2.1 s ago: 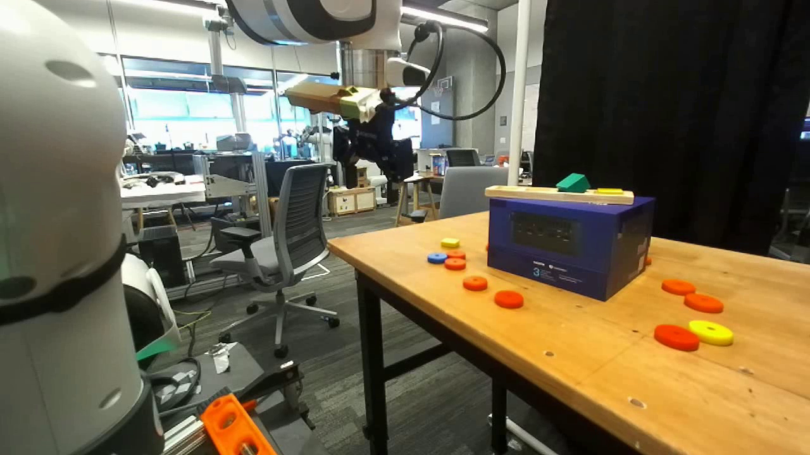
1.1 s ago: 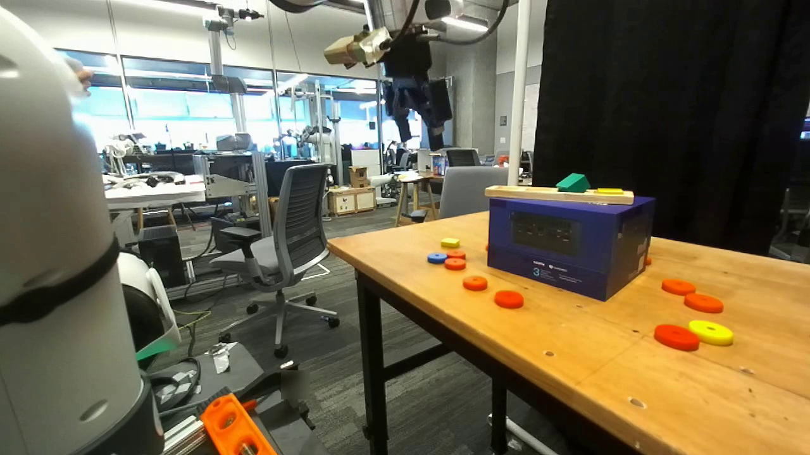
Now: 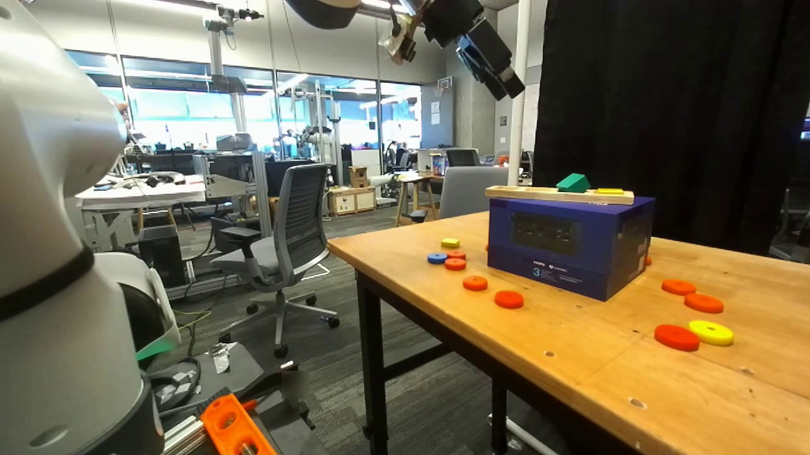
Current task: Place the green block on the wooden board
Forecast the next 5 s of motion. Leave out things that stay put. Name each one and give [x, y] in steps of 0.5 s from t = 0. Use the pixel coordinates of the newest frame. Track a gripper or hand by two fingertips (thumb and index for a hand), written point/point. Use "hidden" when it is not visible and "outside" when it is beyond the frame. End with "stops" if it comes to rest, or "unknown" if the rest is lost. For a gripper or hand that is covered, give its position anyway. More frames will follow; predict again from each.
human hand: [119, 105]/[128, 107] [134, 124]/[158, 129] [144, 131]/[163, 135] [140, 139]/[159, 142] [137, 148]/[157, 153] [137, 147]/[157, 152] [137, 147]/[157, 153] [139, 148]/[160, 155] [143, 146]/[166, 154] [147, 145]/[170, 154] [151, 143]/[174, 153]
gripper: [518, 92]/[503, 96] [557, 115]/[534, 122] [598, 141]/[567, 145] [592, 146]/[563, 146] [584, 167]/[557, 164] [583, 179]/[557, 174] [582, 183]/[569, 181] [582, 183]/[571, 181] [578, 184]/[567, 182] [574, 184]/[565, 182] [564, 175]/[557, 173]

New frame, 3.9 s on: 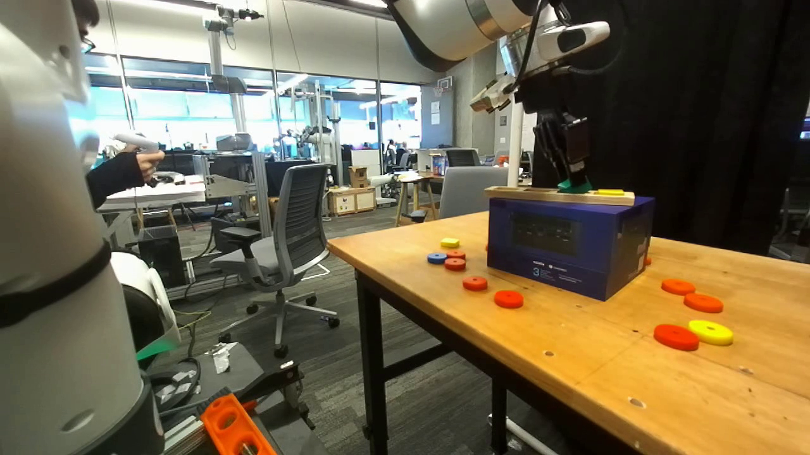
green block: [575, 185] [568, 181] [561, 178] [556, 176] [553, 177] [551, 178] [555, 177] [563, 183] stops
gripper: [579, 184]/[568, 182] [575, 184]/[566, 182] [566, 179]/[558, 177] [558, 171]/[552, 169] [546, 175]/[544, 171] [547, 176]/[549, 173] [554, 175]/[558, 171] [563, 181]/[568, 176] stops

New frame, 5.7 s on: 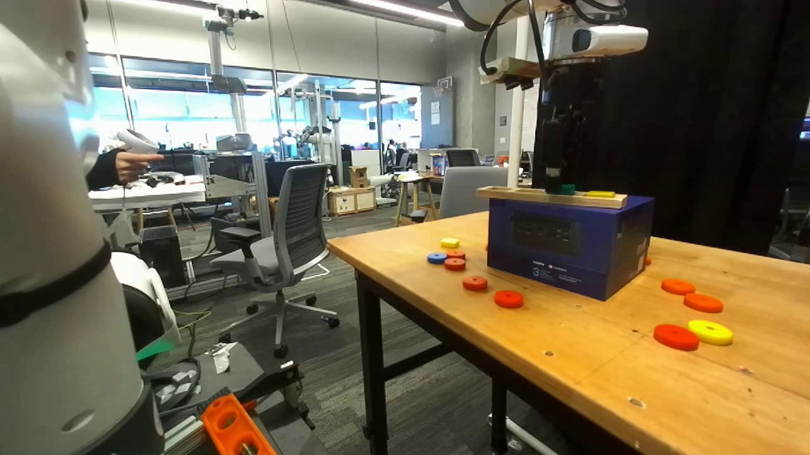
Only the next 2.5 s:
human hand: [135, 148]/[163, 157] [118, 106]/[149, 114] [80, 66]/[94, 75] outside outside outside
gripper: [555, 192]/[565, 185] [549, 182]/[565, 174] [533, 124]/[536, 125] [484, 110]/[468, 119] [453, 136]/[414, 144] [449, 131]/[395, 142]

